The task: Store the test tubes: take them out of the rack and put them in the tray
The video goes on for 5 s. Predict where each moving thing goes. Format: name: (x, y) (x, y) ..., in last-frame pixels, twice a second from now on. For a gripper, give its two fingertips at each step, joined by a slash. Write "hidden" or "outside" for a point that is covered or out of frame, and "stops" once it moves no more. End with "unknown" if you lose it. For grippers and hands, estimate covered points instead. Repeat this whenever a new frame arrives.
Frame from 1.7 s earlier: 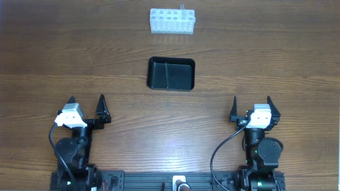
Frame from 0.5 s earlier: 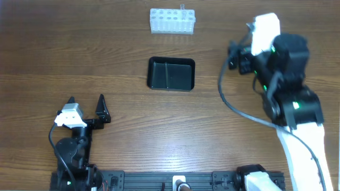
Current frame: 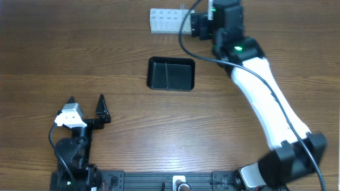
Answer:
robot's right gripper: (196, 15)/(227, 10) (182, 7)/(209, 5) (177, 4)/(200, 4) (173, 10)/(194, 10) (174, 12)/(193, 12) (177, 14)/(190, 14) (180, 14)/(187, 14) (182, 14)/(185, 14) (181, 14)/(184, 14) (181, 10)/(183, 10) outside

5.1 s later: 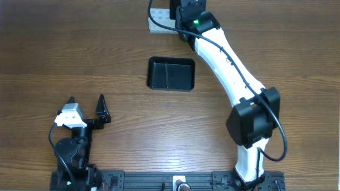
clear test tube: hidden (184, 58) (181, 76) (183, 76) (184, 76) (184, 77) (184, 79) (184, 78) (188, 77) stops
robot's right gripper: (187, 0)/(190, 0) (184, 43)/(186, 43) (181, 64)/(183, 64) (185, 64)/(187, 64) (185, 65)/(187, 65) (185, 67)/(187, 67) (185, 68)/(187, 68) (183, 68)/(189, 68) (177, 46)/(188, 46) (174, 1)/(192, 1) outside

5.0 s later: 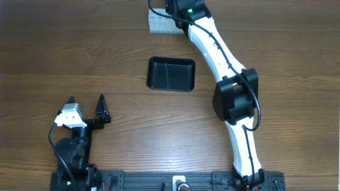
robot's right gripper: outside (173, 3)/(193, 1) (173, 5)/(191, 3) (173, 5)/(190, 3) (173, 7)/(190, 5) (176, 6)/(187, 6) (180, 7)/(184, 6) (181, 7)/(183, 7) (181, 8)/(183, 7) (180, 6)/(182, 6) outside

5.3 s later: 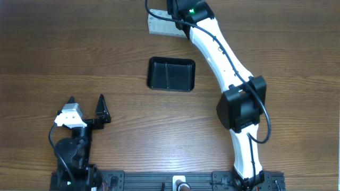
clear test tube: hidden hidden hidden (178, 68) (177, 72) (177, 74) (177, 75) (177, 76) (178, 76) (181, 76) (184, 76)
robot's right gripper: outside (180, 35)/(182, 35) (180, 53)/(182, 53) (178, 51)/(180, 51) (178, 58)/(180, 58) (178, 62)/(180, 62) (178, 62)/(180, 62) (178, 63)/(180, 63) (176, 65)/(182, 65) (175, 68)/(184, 68) (179, 62)/(204, 55)

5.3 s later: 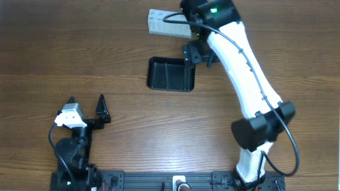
robot's right gripper: (195, 64)/(224, 57) (227, 83)/(261, 80) (240, 93)/(273, 91) (239, 75)/(274, 72) (254, 89)/(289, 92) (249, 96)/(281, 99) (242, 98)/(273, 99) (242, 97)/(272, 98) (242, 97)/(272, 98) (241, 96)/(271, 99) (240, 96)/(269, 98)

